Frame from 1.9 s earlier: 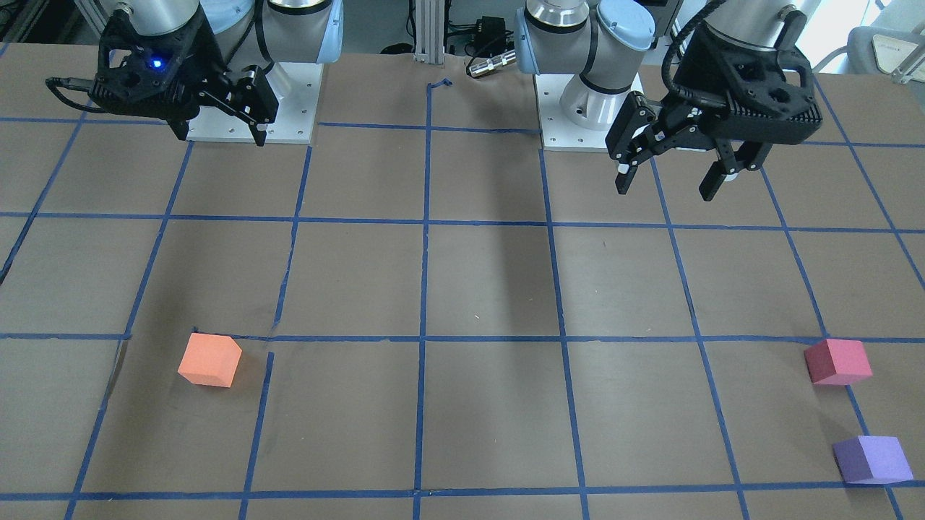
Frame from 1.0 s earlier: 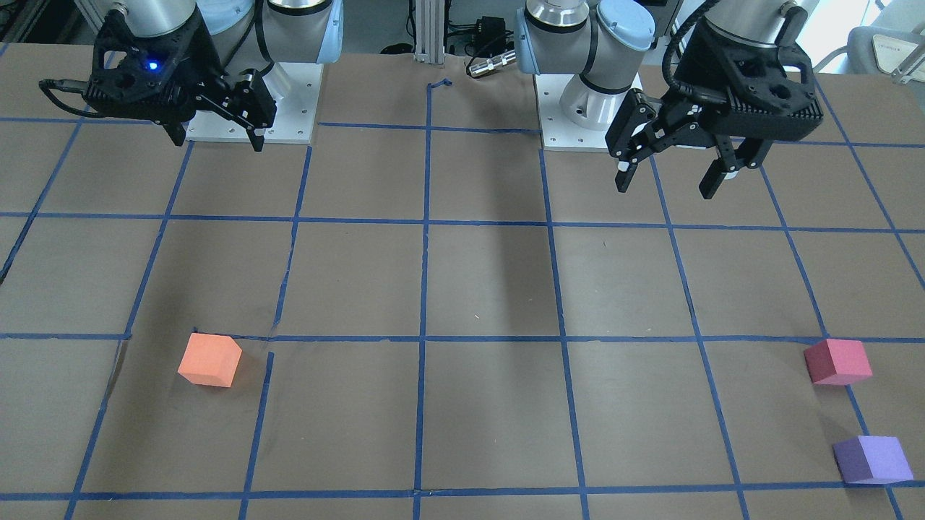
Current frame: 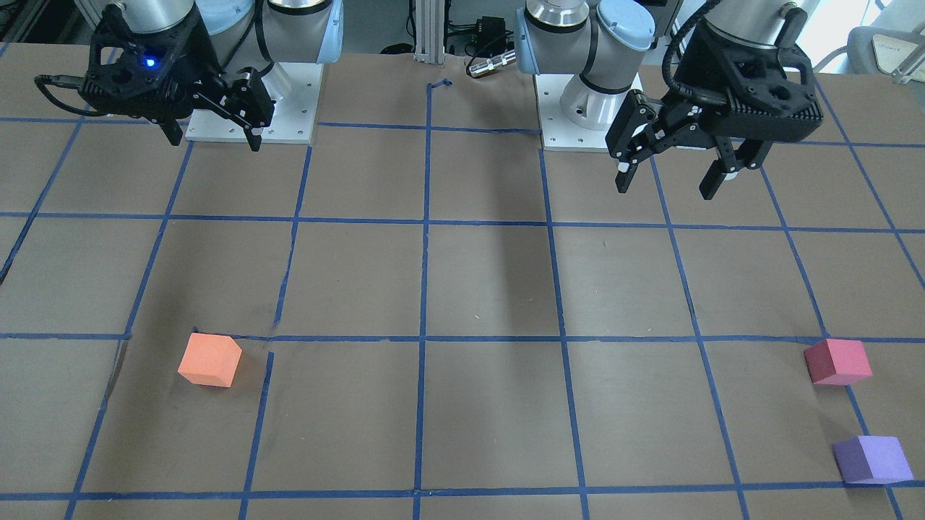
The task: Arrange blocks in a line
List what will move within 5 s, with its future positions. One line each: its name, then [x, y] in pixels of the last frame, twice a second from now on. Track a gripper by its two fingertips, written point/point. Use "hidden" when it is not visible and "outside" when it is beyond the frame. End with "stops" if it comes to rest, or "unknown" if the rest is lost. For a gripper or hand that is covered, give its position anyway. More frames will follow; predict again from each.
orange block: [210, 360] [210, 360] [210, 360] [210, 360] [210, 360] [210, 360] [210, 362] [211, 362] [255, 365] [370, 383] [439, 385]
robot's right gripper: [255, 147]/[182, 142] [252, 171]/[179, 167] [226, 253]/[158, 246] [222, 323]/[160, 313] [229, 347]/[171, 338] [238, 363]/[183, 355] [244, 365]/[194, 359] [231, 368]/[197, 363] [273, 366]/[236, 362] [390, 377]/[352, 377] [463, 378]/[429, 377]

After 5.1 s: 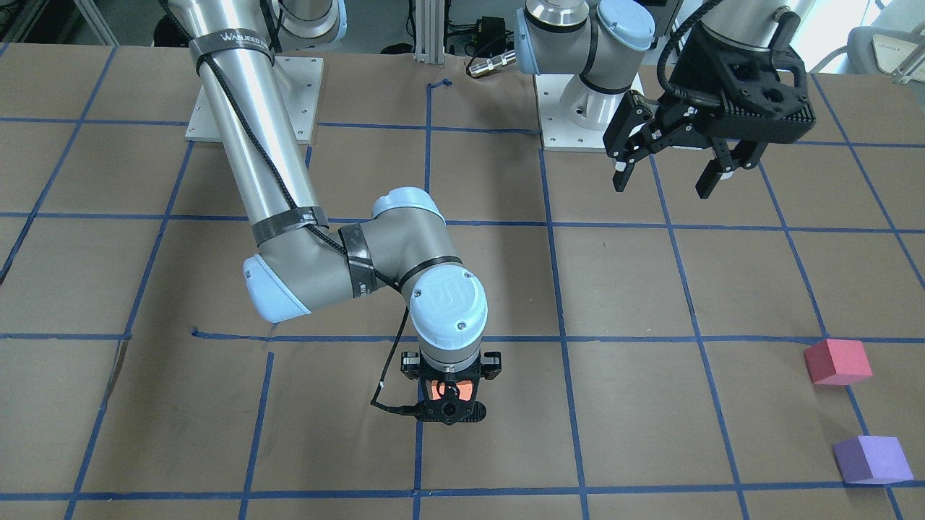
orange block: [451, 386] [460, 383] [461, 381] [461, 379] [461, 378] [461, 378] [461, 378] [461, 378] [461, 378] [466, 380] [491, 390]
robot's left gripper: [696, 193]/[621, 188] [696, 193]/[620, 187] [695, 198]/[620, 192] [669, 230]/[598, 224] [628, 283]/[564, 277] [605, 332]/[548, 327] [548, 365]/[488, 365] [504, 381]/[446, 382] [492, 376]/[437, 377] [490, 378]/[436, 378] [477, 380]/[447, 380]
robot's right gripper: [469, 377]/[436, 377] [489, 382]/[438, 383] [485, 368]/[428, 368] [418, 326]/[354, 324] [313, 258]/[244, 260] [262, 216]/[190, 216] [267, 196]/[194, 197] [274, 187]/[201, 189] [264, 171]/[191, 172] [258, 162]/[184, 161] [244, 151]/[168, 147]

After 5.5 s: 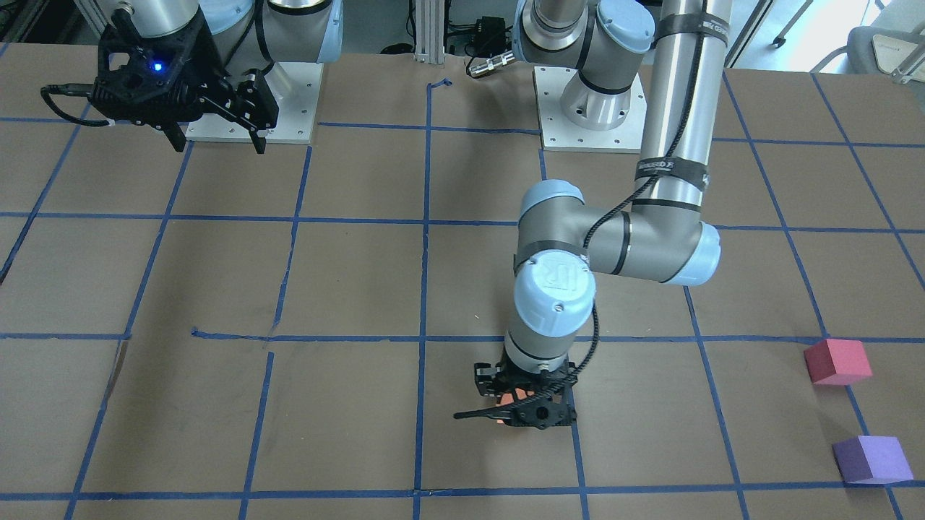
orange block: [517, 400] [679, 411] [789, 413] [893, 414] [889, 410] [881, 406] [871, 402] [866, 402] [862, 403] stops
robot's left gripper: [533, 397]/[502, 398] [687, 409]/[653, 408] [855, 396]/[820, 393] [918, 413]/[883, 411] [901, 411]/[869, 410] [890, 401]/[860, 400] [877, 400]/[848, 399] [865, 401]/[837, 400] stops

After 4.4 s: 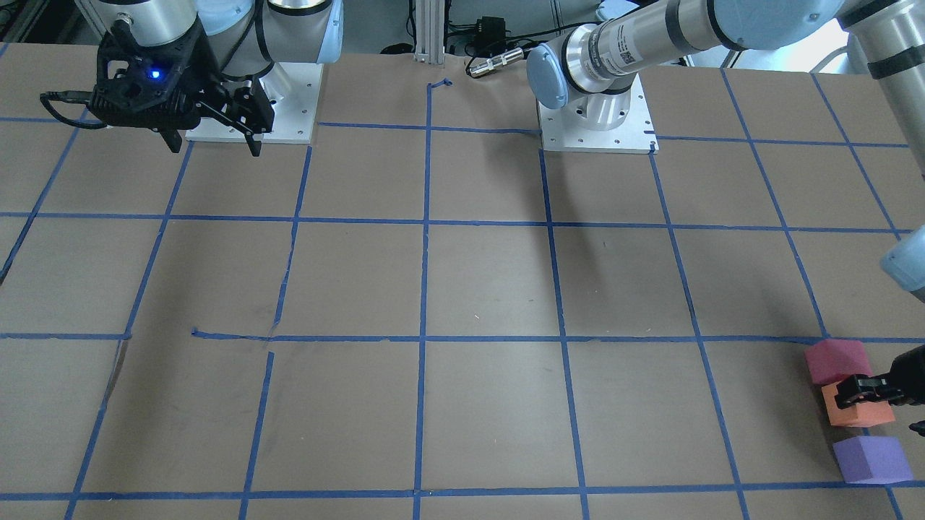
robot's left gripper: [868, 404]/[840, 403] [868, 405]/[839, 405] [865, 406]/[837, 405] [862, 406]/[834, 405] [870, 400]/[821, 398] [892, 388]/[839, 386] outside/[870, 310] outside/[865, 221] [862, 203]/[795, 199] [731, 195]/[663, 195] [668, 191]/[597, 194]

